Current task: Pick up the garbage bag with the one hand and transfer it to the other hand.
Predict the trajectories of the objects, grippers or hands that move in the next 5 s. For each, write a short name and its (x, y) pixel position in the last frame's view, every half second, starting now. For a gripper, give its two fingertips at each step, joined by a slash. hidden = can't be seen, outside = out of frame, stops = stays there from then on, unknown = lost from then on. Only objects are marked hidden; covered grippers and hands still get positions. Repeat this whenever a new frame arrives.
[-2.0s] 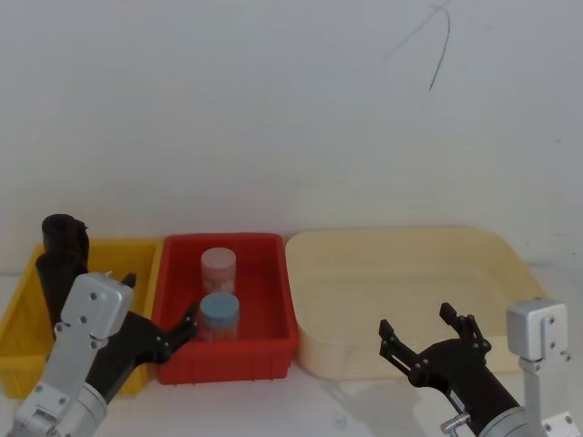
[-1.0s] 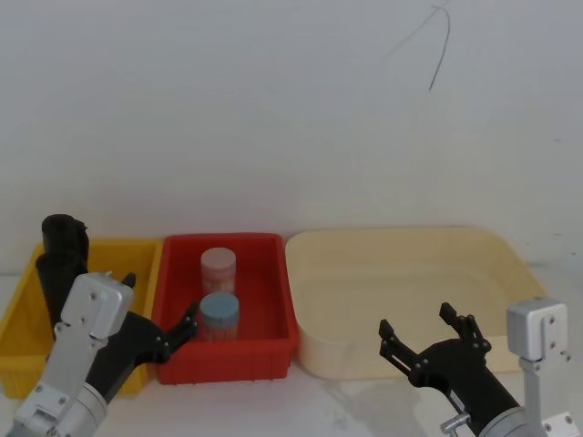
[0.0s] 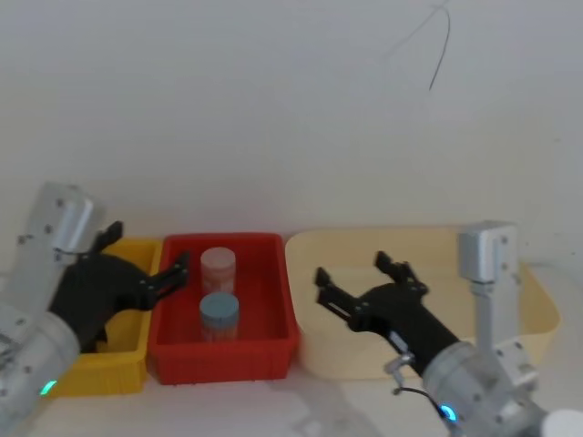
robot's left gripper: (119, 226)/(182, 256) (12, 263)/(82, 287) outside/(55, 290) (20, 248)/(80, 275) (24, 245)/(83, 267) (23, 247)/(81, 261) (37, 251)/(92, 260) (44, 252)/(97, 260) stops
robot's right gripper: (313, 272)/(370, 255) (235, 278)/(294, 259) (183, 290)/(243, 266) (172, 285)/(229, 259) (180, 281)/(235, 257) (194, 279)/(248, 258) (207, 287)/(260, 269) (195, 290)/(248, 275) (186, 289)/(240, 273) (188, 297)/(242, 275) (191, 301)/(243, 279)

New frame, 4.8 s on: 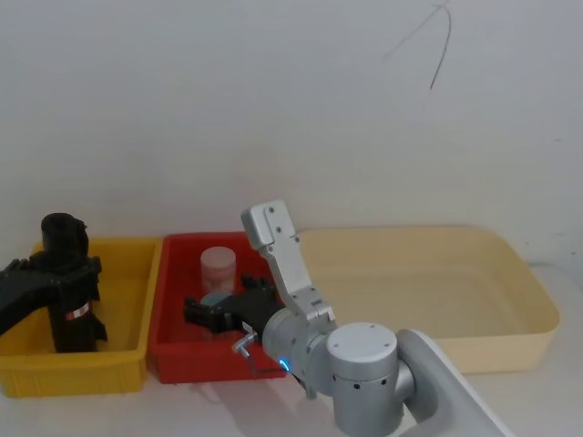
black garbage bag roll: (69, 305) (69, 305) (69, 305) (70, 304) (71, 303) (71, 303) (70, 292) (74, 258) (115, 212) (191, 172) (250, 175)
toothpick jar with blue lid: (220, 320) (220, 320) (220, 320) (220, 320) (220, 320) (220, 320) (220, 310) (237, 267) (302, 215) (383, 218) (406, 247)
robot's left gripper: (46, 253)/(99, 261) (46, 253)/(99, 261) (46, 253)/(99, 261) (55, 254)/(91, 259) (61, 255)/(85, 258) (62, 255)/(83, 258) (61, 241)/(82, 245) (65, 203)/(87, 207) (109, 156)/(129, 162) (186, 115)/(203, 120) (251, 122)/(267, 127)
robot's right gripper: (191, 301)/(243, 278) (193, 305)/(244, 283) (193, 318)/(244, 295) (200, 318)/(237, 301) (202, 318)/(235, 303) (202, 318)/(235, 303) (203, 307)/(236, 293) (221, 251)/(256, 241) (290, 195)/(326, 188) (378, 202)/(414, 198) (396, 237)/(432, 234)

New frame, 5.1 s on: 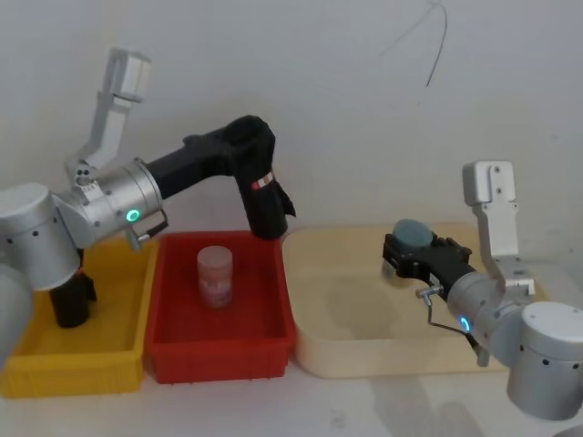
black garbage bag roll: (261, 178) (264, 194) (268, 211) stops
toothpick jar with blue lid: (407, 253) (379, 280) (352, 306) (352, 309) (351, 310) (351, 310) (351, 310) hidden hidden hidden hidden
robot's left gripper: (257, 129)/(272, 134) (265, 155)/(279, 160) (266, 163)/(280, 168) stops
robot's right gripper: (394, 241)/(429, 237) (382, 249)/(431, 244) (372, 254)/(425, 247) (338, 261)/(389, 248) (292, 262)/(343, 240) (267, 258)/(318, 233) (255, 253)/(305, 228) (246, 246)/(296, 221) (242, 241)/(292, 216) (242, 237)/(284, 215) (249, 232)/(275, 219)

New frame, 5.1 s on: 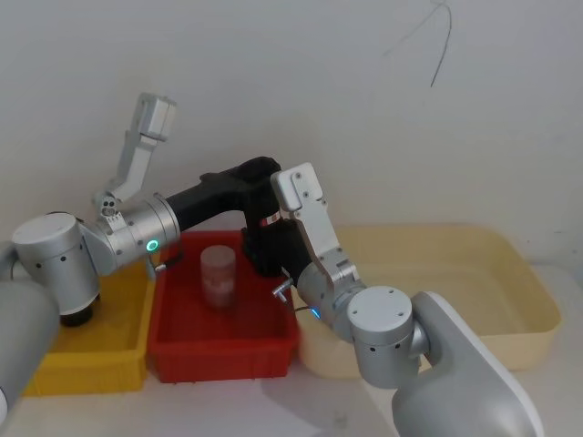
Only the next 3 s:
black garbage bag roll: (267, 216) (267, 216) (275, 208) (313, 193) (375, 189) (392, 244) hidden
robot's left gripper: (266, 167)/(280, 172) (265, 166)/(282, 172) (257, 164)/(291, 175) stops
robot's right gripper: (249, 232)/(275, 219) (249, 232)/(275, 218) (252, 227)/(279, 215) (302, 192)/(331, 183) (357, 201)/(386, 194) (371, 211)/(417, 202) (374, 215)/(429, 204)

